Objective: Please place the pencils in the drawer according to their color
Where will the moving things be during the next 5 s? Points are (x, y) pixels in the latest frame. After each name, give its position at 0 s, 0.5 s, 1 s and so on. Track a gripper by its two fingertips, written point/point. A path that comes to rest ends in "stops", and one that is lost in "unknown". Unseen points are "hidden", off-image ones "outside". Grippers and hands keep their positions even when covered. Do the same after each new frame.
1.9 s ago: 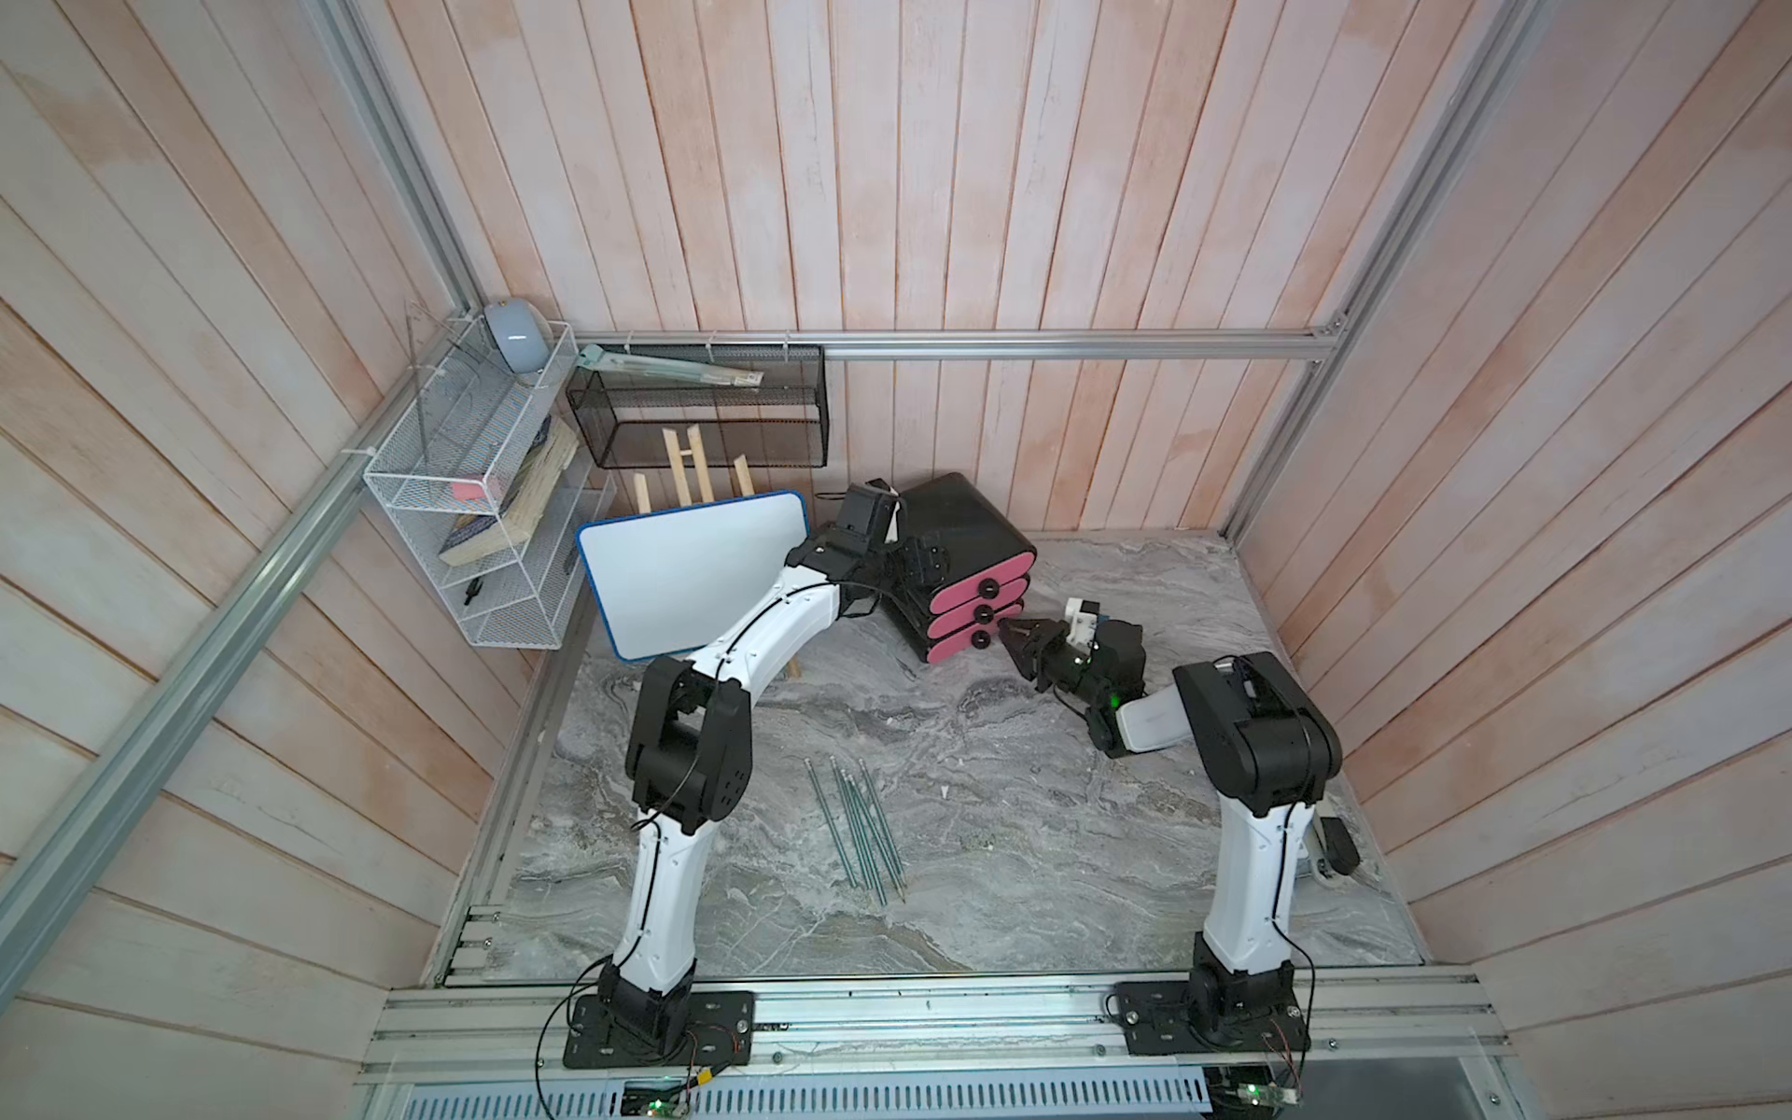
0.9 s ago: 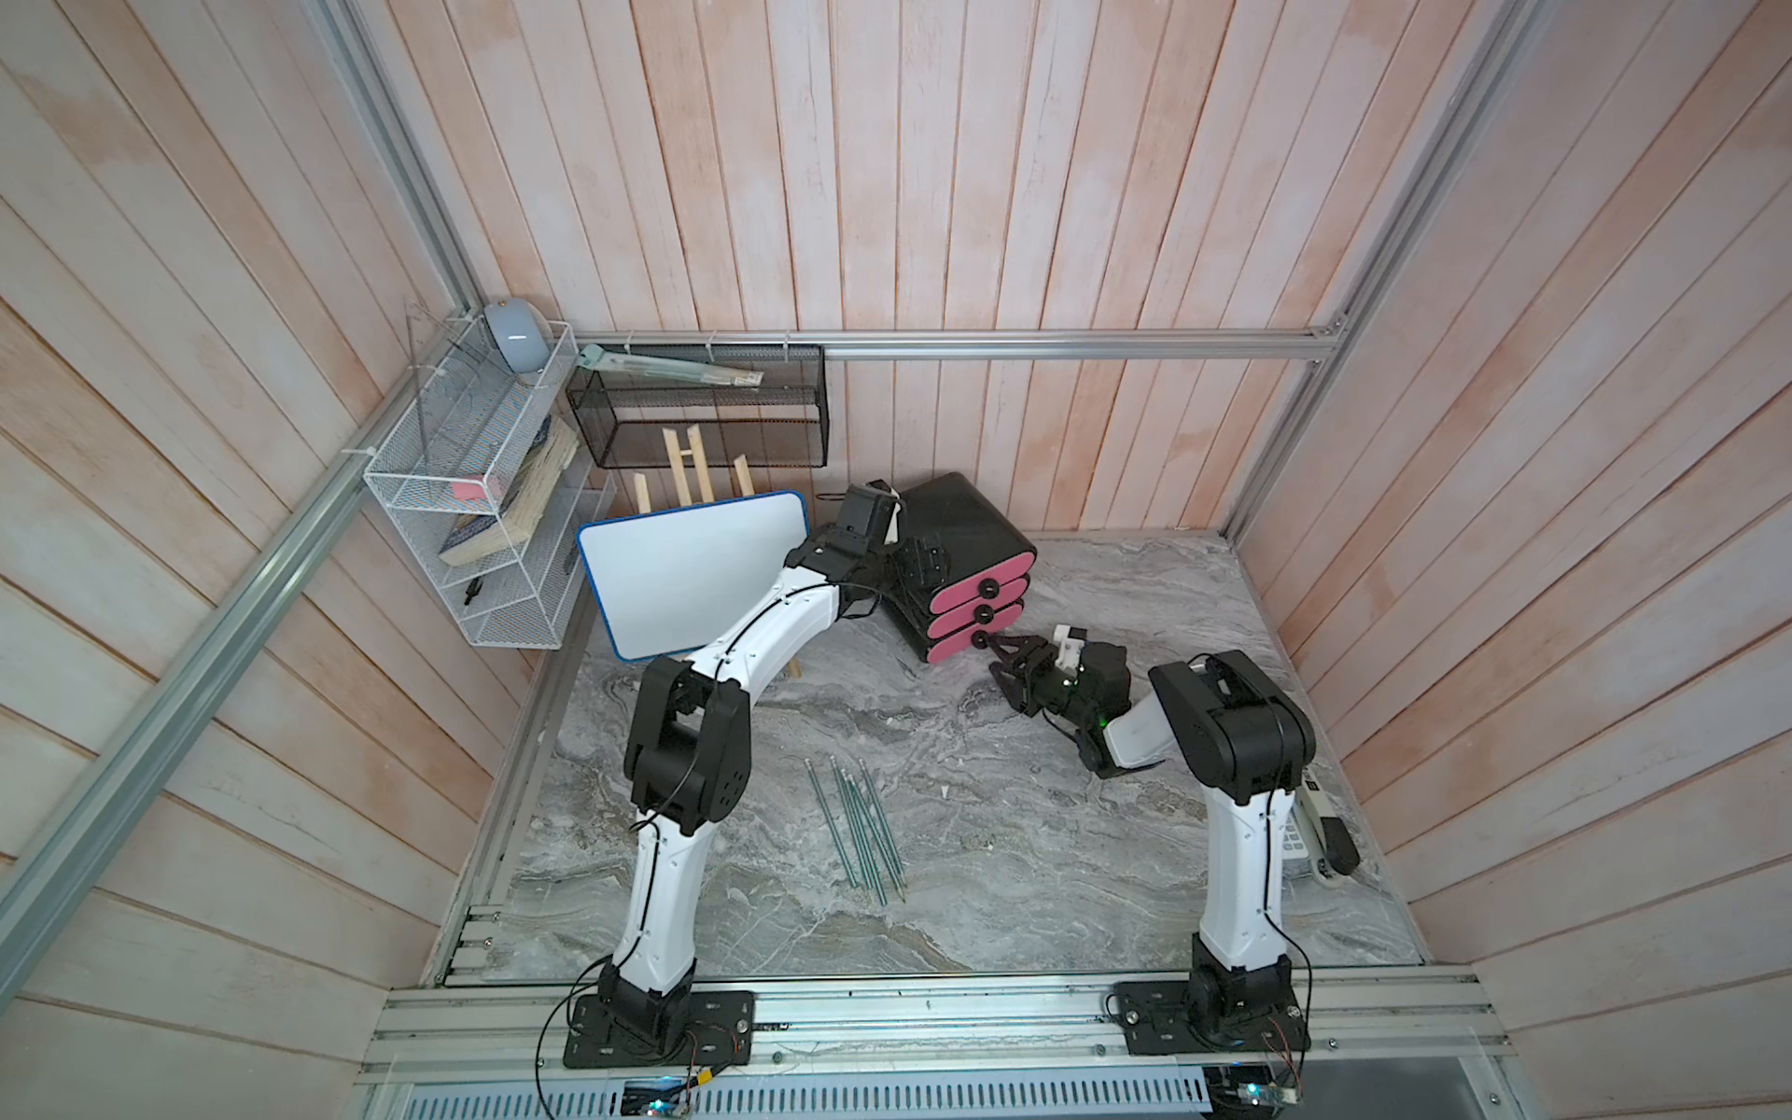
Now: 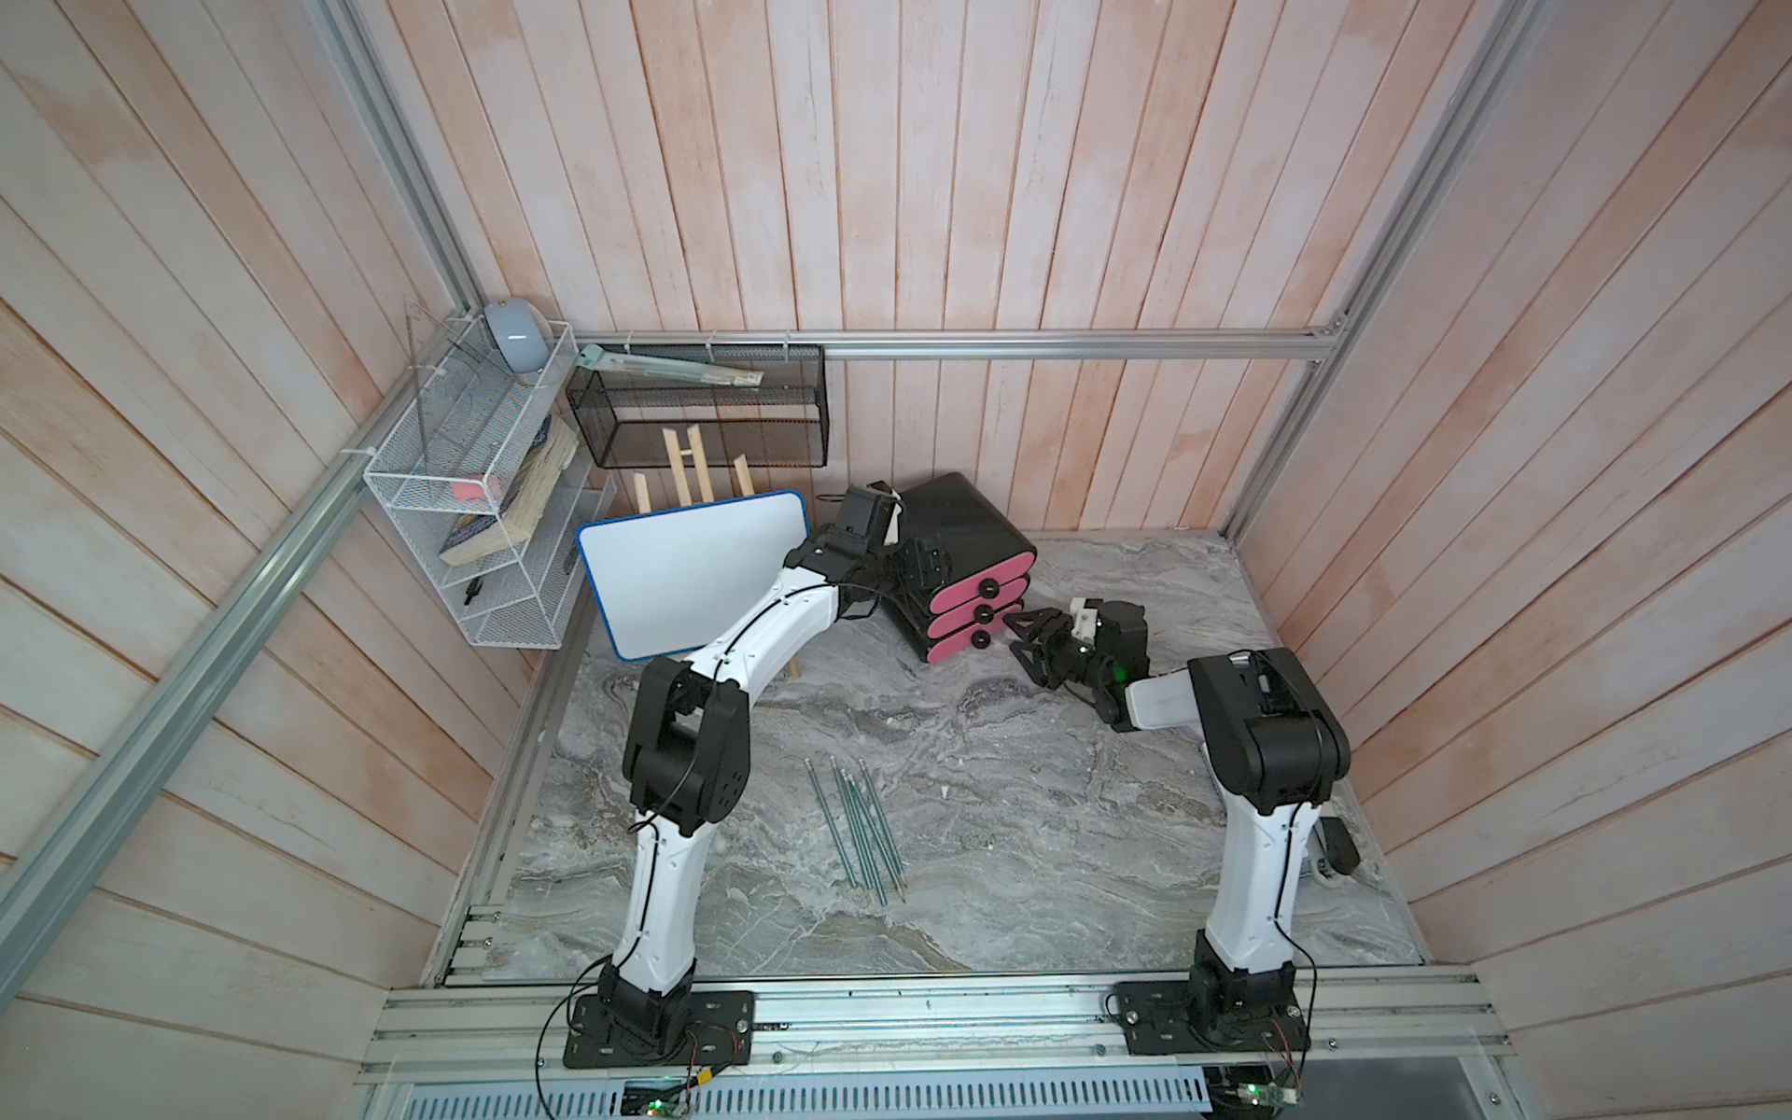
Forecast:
pink drawer with black knob: (960, 616) (960, 616) (960, 616) (960, 616) (959, 615) (962, 621) (974, 641) (986, 661) (992, 671) stops
robot's left gripper: (894, 577)/(952, 565) (895, 578)/(952, 566) (896, 580)/(954, 568) (898, 582)/(956, 571) (897, 584)/(955, 573) (898, 584)/(956, 573) (904, 587)/(962, 577) (907, 588)/(964, 579) (907, 589)/(965, 580) (905, 638)/(964, 631) (859, 642)/(922, 633)
robot's right gripper: (1003, 618)/(1009, 646) (987, 636)/(996, 663) (1032, 615)/(1045, 639) (984, 625)/(997, 645) (973, 631)/(979, 640) (980, 640)/(986, 651) (991, 668)/(997, 680) (999, 703)/(1006, 715) (1012, 716)/(1018, 728) (1015, 699)/(1029, 722) (989, 713)/(1011, 728)

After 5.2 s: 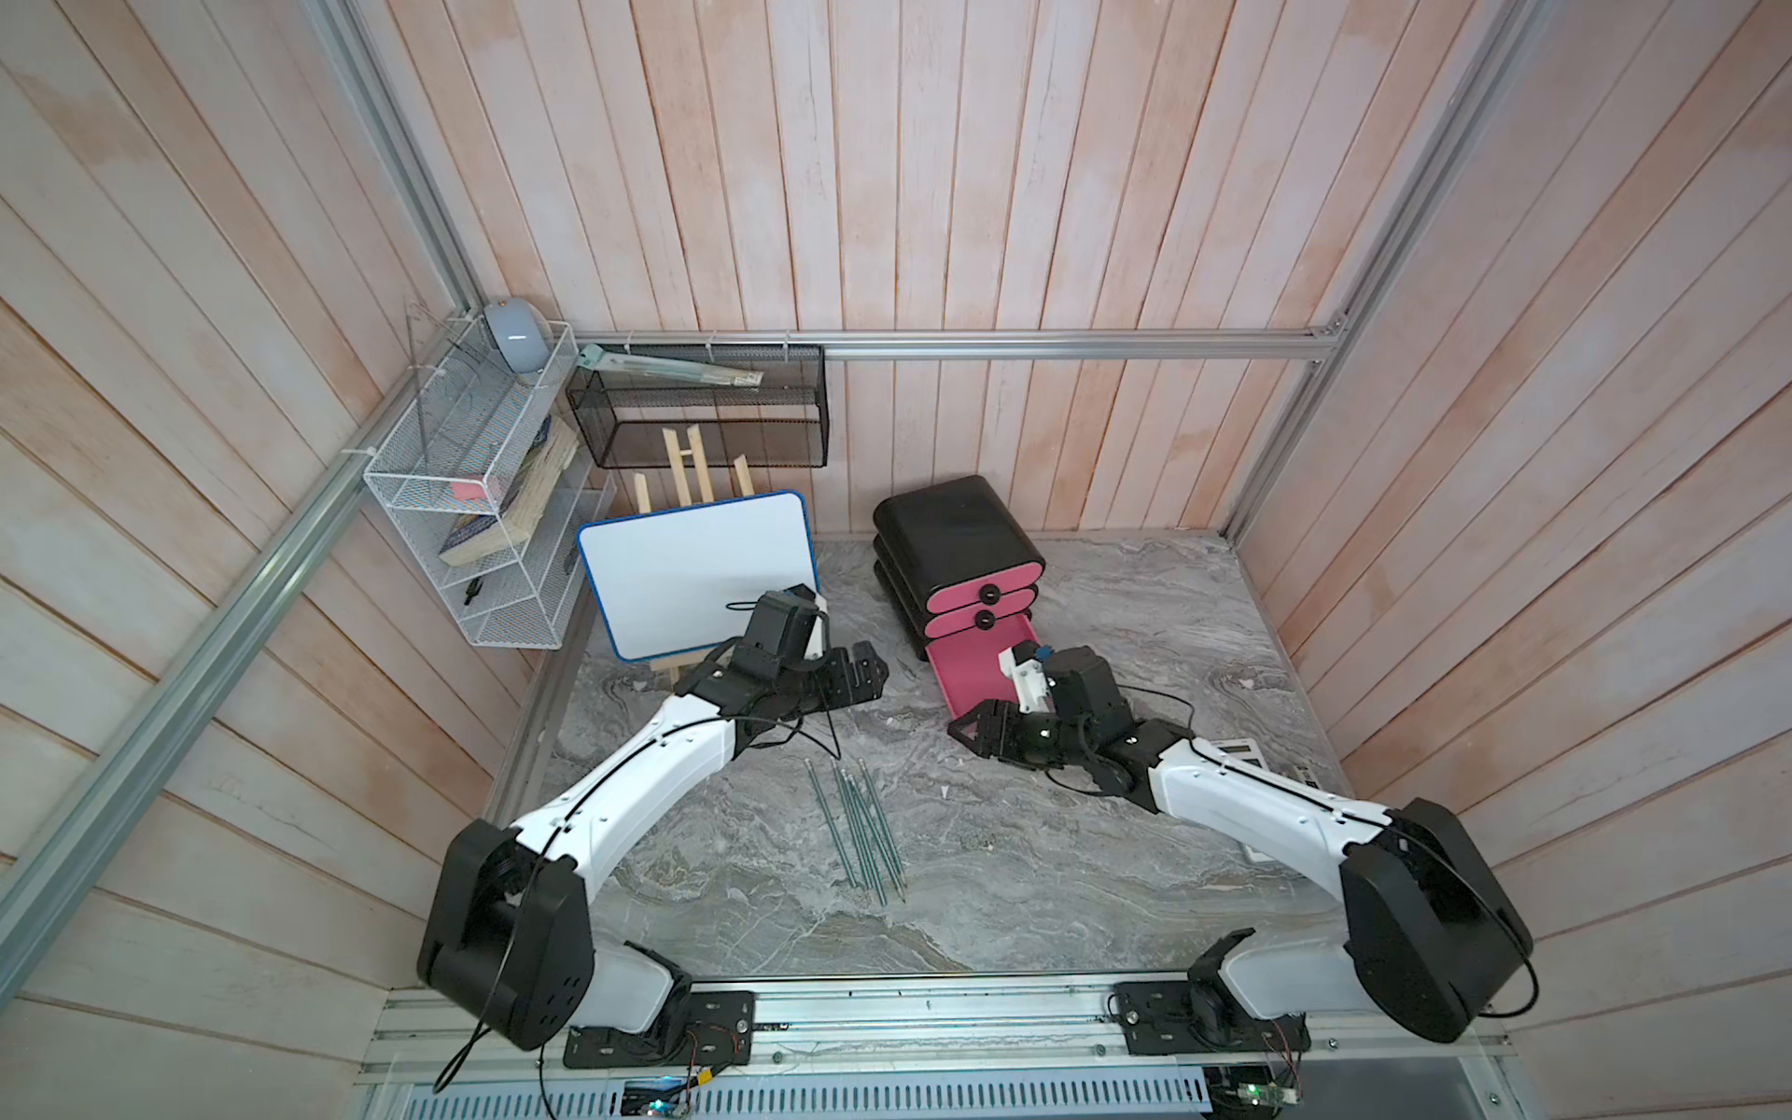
green pencil: (882, 826) (882, 826) (882, 826) (882, 826) (882, 826) (885, 823) (898, 814) (925, 788) (962, 736) (995, 690) (1004, 677)
robot's left gripper: (825, 687)/(887, 670) (754, 738)/(807, 699) (739, 745)/(787, 702) (744, 743)/(791, 700) (745, 743)/(792, 701) (746, 741)/(792, 699) (746, 742)/(792, 700) (771, 748)/(819, 711) (832, 744)/(886, 715) (858, 739)/(914, 713) (863, 738)/(920, 713)
robot's right gripper: (950, 728)/(976, 737) (878, 758)/(908, 755) (861, 759)/(888, 753) (852, 757)/(876, 750) (847, 767)/(867, 759) (854, 765)/(864, 761) (857, 763)/(862, 761) (890, 724)/(894, 723) (942, 666)/(947, 668) (1012, 642)/(1015, 645) (1042, 626)/(1045, 629)

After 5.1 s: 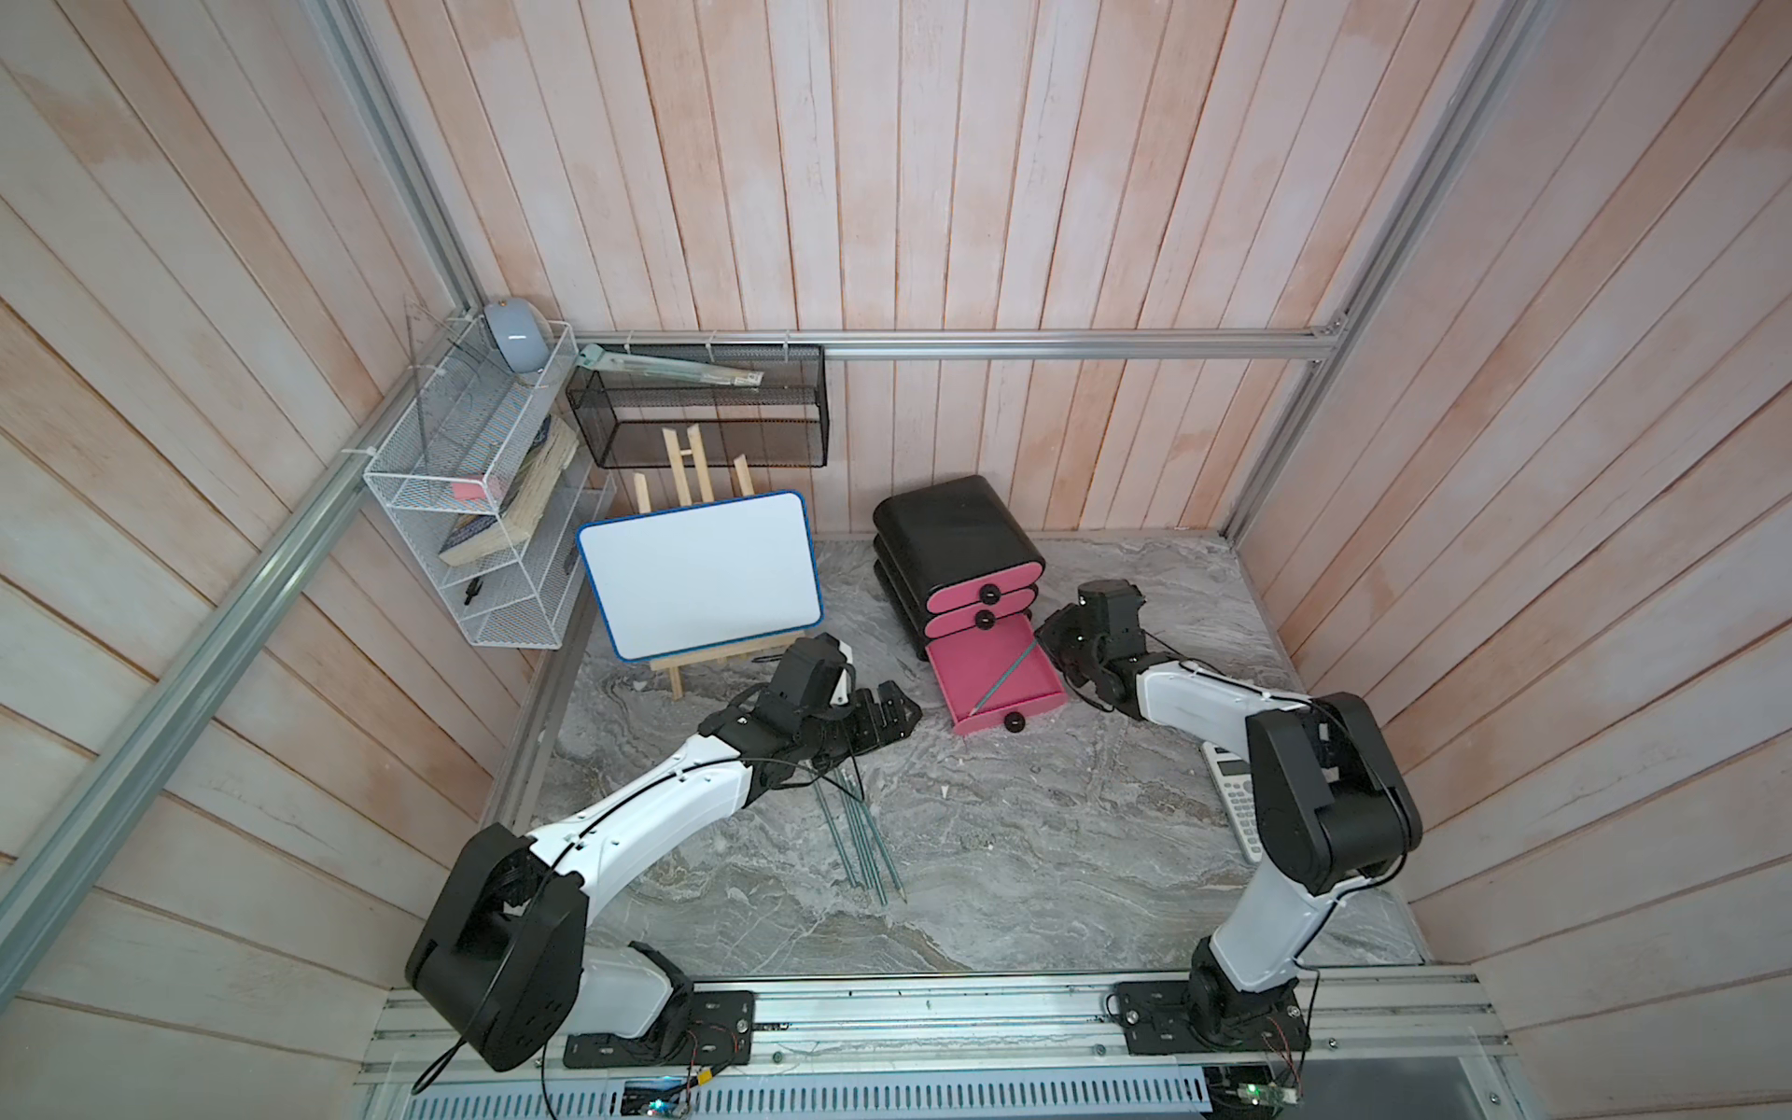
green pencil: (874, 834) (874, 834) (874, 834) (874, 834) (874, 834) (874, 834) (874, 834) (875, 836) (880, 836) (898, 829) (917, 817)
robot's left gripper: (863, 738)/(920, 713) (866, 737)/(922, 712) (867, 734)/(923, 709) (857, 733)/(914, 706) (790, 747)/(844, 711) (757, 750)/(809, 710) stops
robot's right gripper: (1044, 628)/(1046, 632) (1044, 625)/(1046, 628) (1011, 624)/(1021, 634) (1003, 604)/(1019, 616) (906, 682)/(927, 683) (842, 756)/(863, 748) (853, 781)/(870, 773) (847, 777)/(863, 769) (850, 777)/(861, 771) (856, 773)/(859, 771) (875, 762)/(879, 761)

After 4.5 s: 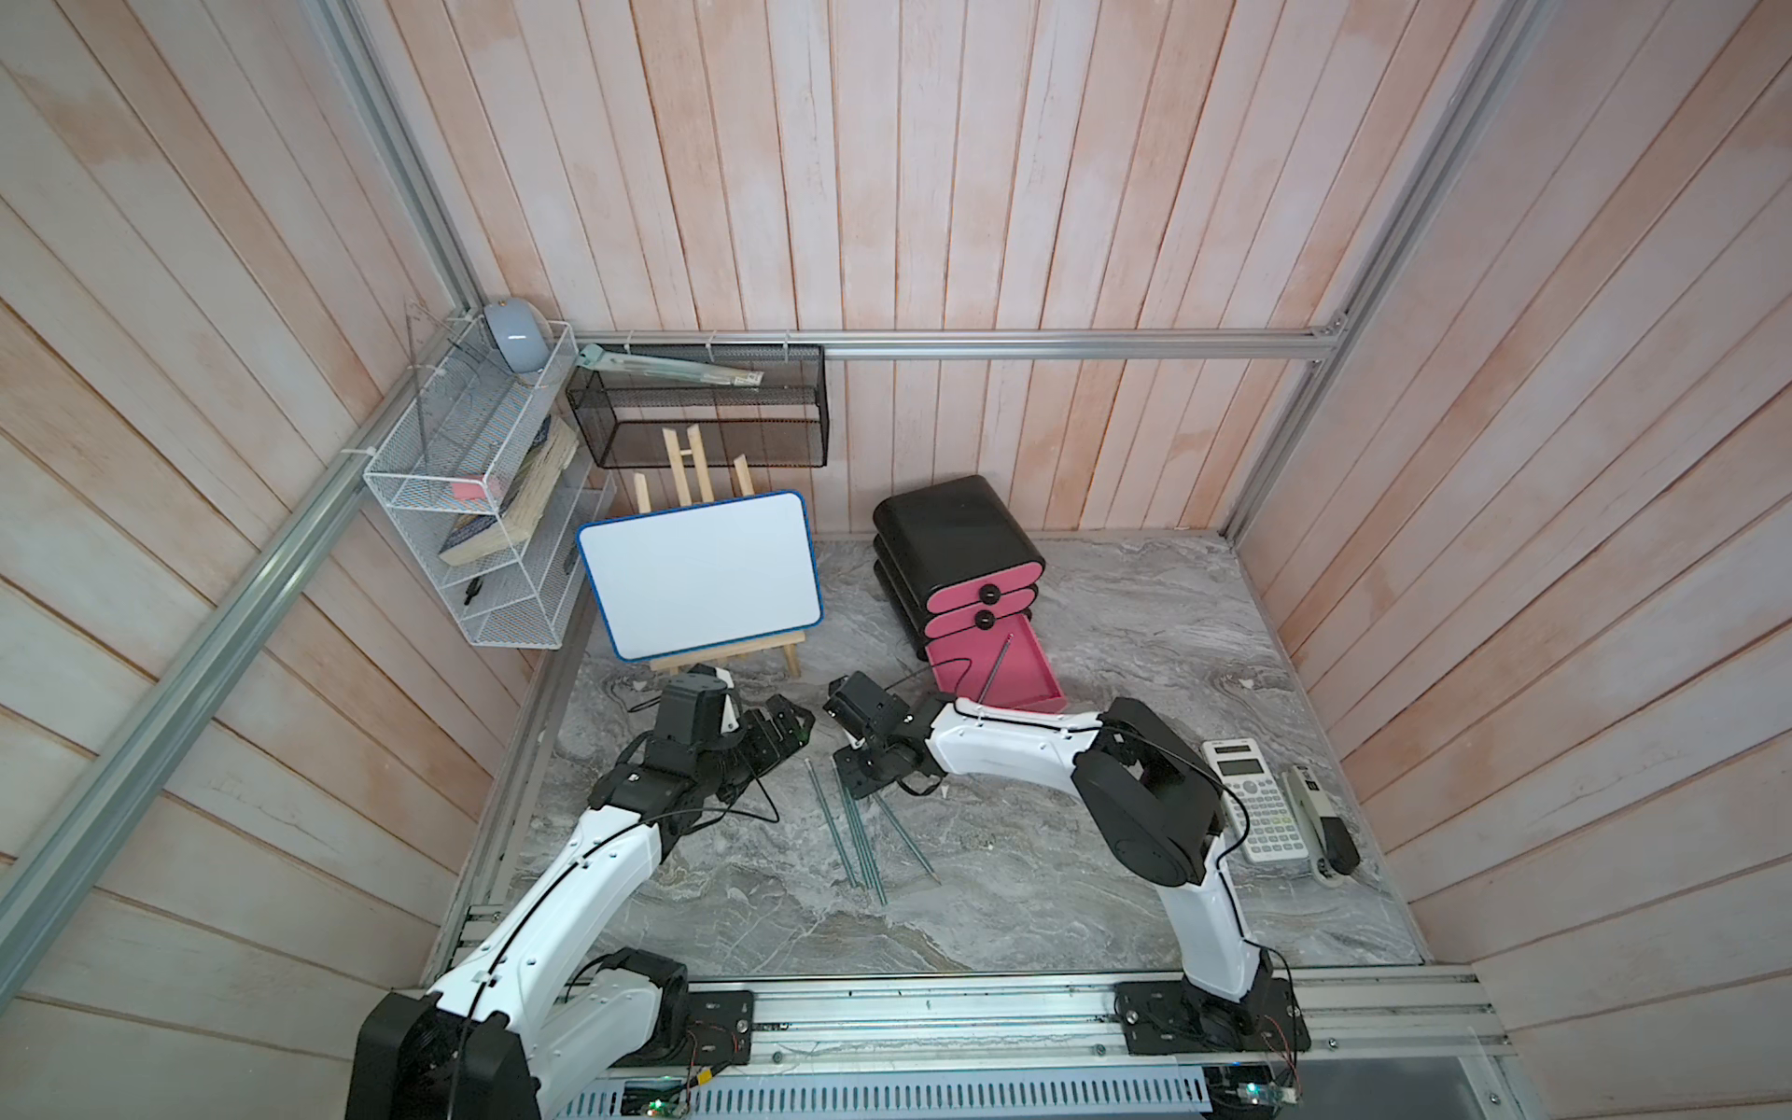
green pencil: (899, 829) (919, 816) (941, 781) (963, 742) (986, 702) (1001, 672) (996, 672) stops
robot's left gripper: (762, 758)/(812, 718) (767, 758)/(816, 718) (793, 770)/(845, 735) (835, 755)/(890, 726) (857, 750)/(913, 724) (862, 750)/(919, 724) (863, 749)/(920, 724) (865, 748)/(921, 722) (864, 744)/(920, 718) (834, 735)/(889, 706) (757, 751)/(806, 709)
robot's right gripper: (856, 772)/(860, 770) (878, 760)/(881, 758) (908, 717)/(912, 717) (956, 668)/(959, 669) (1015, 643)/(1017, 645) (1037, 619)/(1039, 622) (1040, 628)/(1042, 632) (1010, 620)/(1022, 635) (1005, 617)/(1019, 632) (932, 672)/(952, 680) (851, 720)/(874, 717)

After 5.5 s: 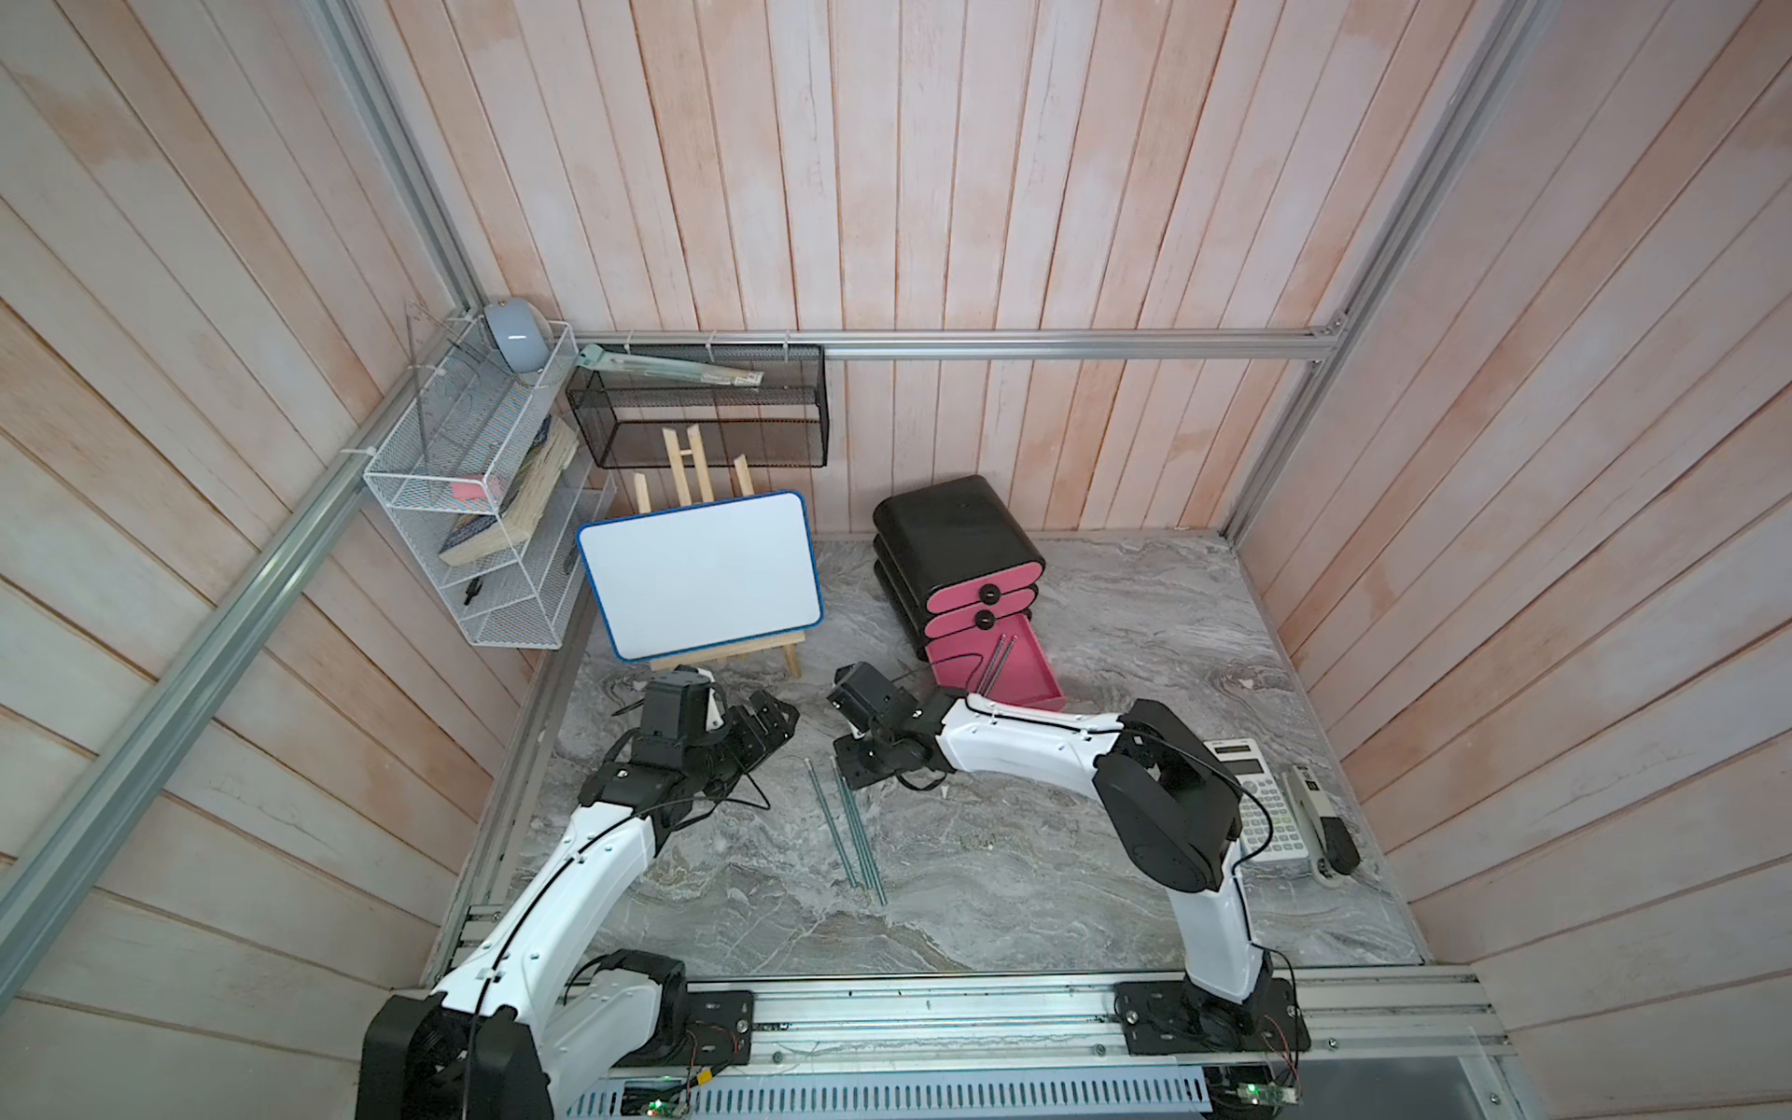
green pencil: (865, 837) (865, 837) (866, 837) (883, 832) (899, 826) (916, 812) (933, 795) (961, 761) (995, 697) (1004, 680) (993, 679)
robot's left gripper: (749, 757)/(796, 713) (749, 759)/(796, 715) (751, 760)/(798, 717) (752, 757)/(798, 714) (754, 756)/(800, 713) (785, 771)/(834, 733) (818, 773)/(869, 739) (848, 754)/(902, 724) (870, 745)/(925, 717) stops
robot's right gripper: (842, 767)/(864, 759) (841, 774)/(861, 766) (839, 773)/(858, 764) (849, 768)/(858, 764) (858, 760)/(862, 758) (893, 757)/(897, 756) (918, 716)/(921, 716) (961, 684)/(964, 685) (1021, 636)/(1023, 638) (1042, 628)/(1044, 631) (1042, 619)/(1044, 622)

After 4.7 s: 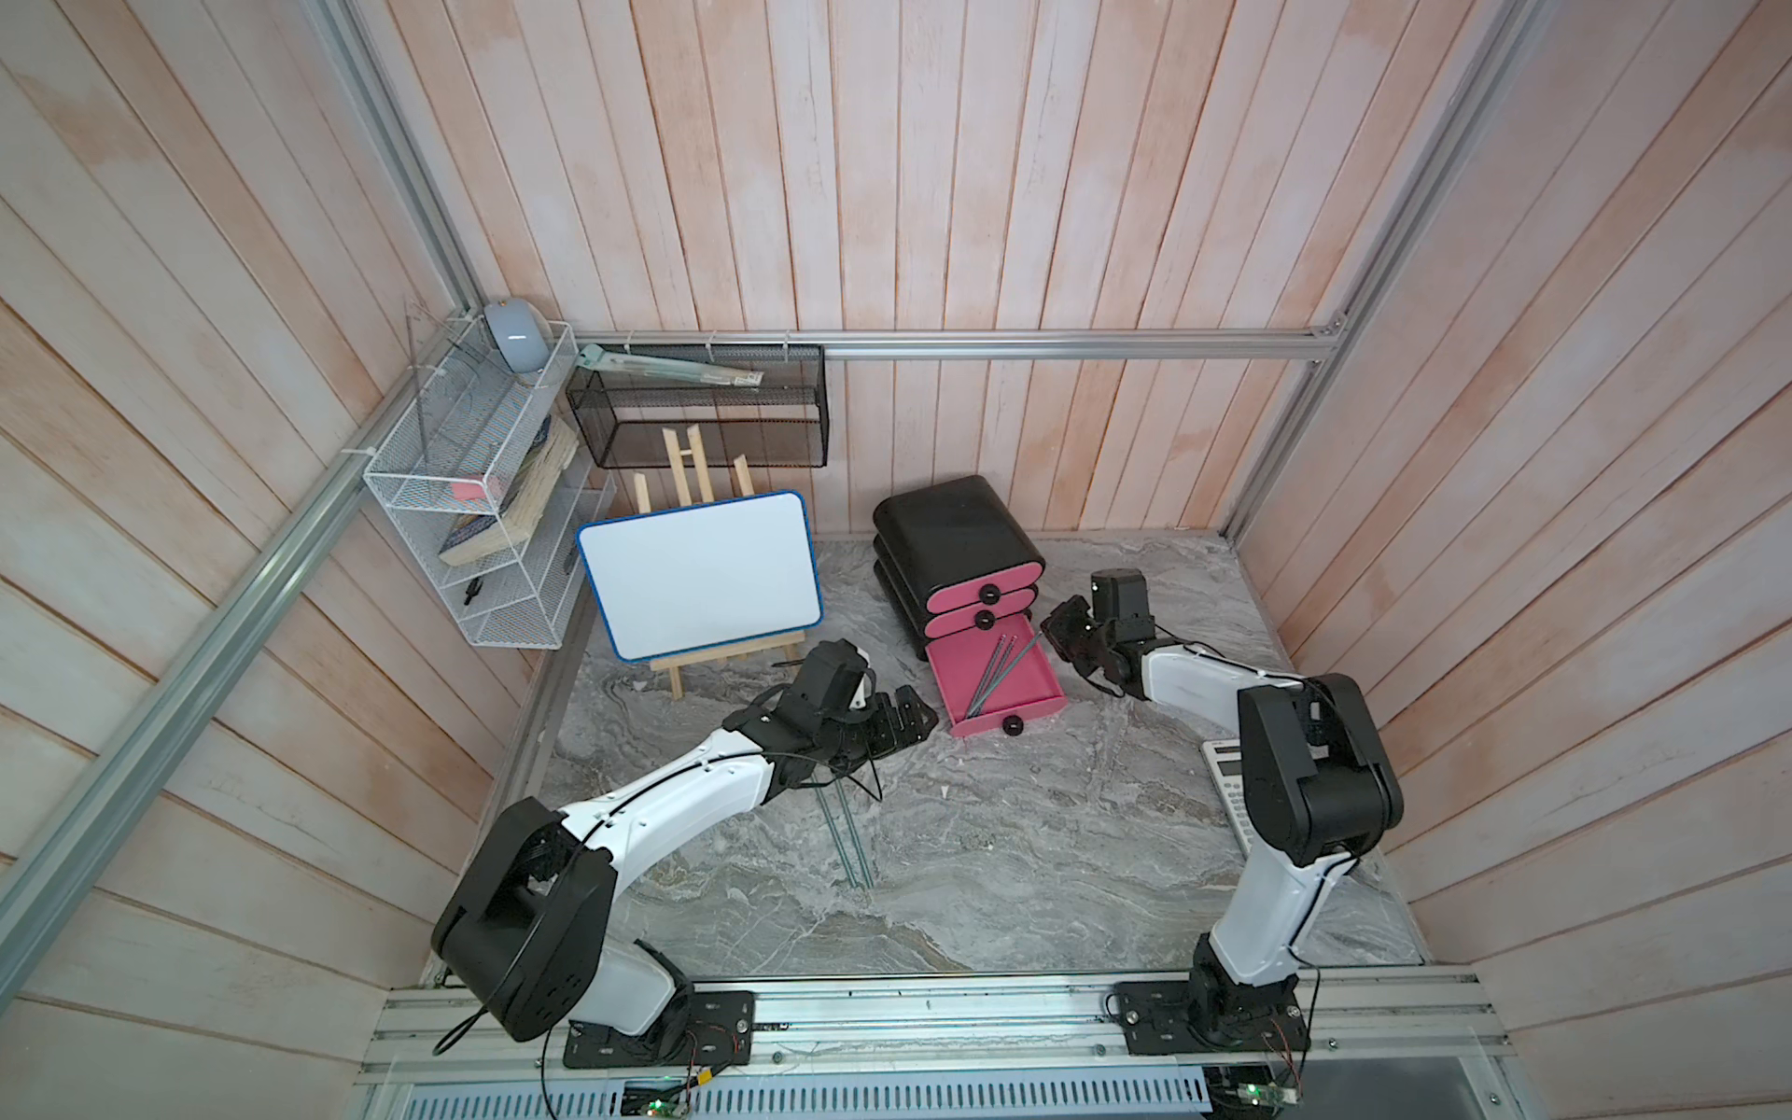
robot's right gripper: (1045, 623)/(1047, 626) (1029, 621)/(1032, 624) (1015, 619)/(1028, 631) (1002, 620)/(1019, 633) (990, 660)/(1012, 675) (983, 663)/(1006, 678) (984, 640)/(1007, 656) (993, 620)/(1014, 636) (988, 644)/(1009, 659) (972, 636)/(993, 652) (984, 631)/(1006, 645)

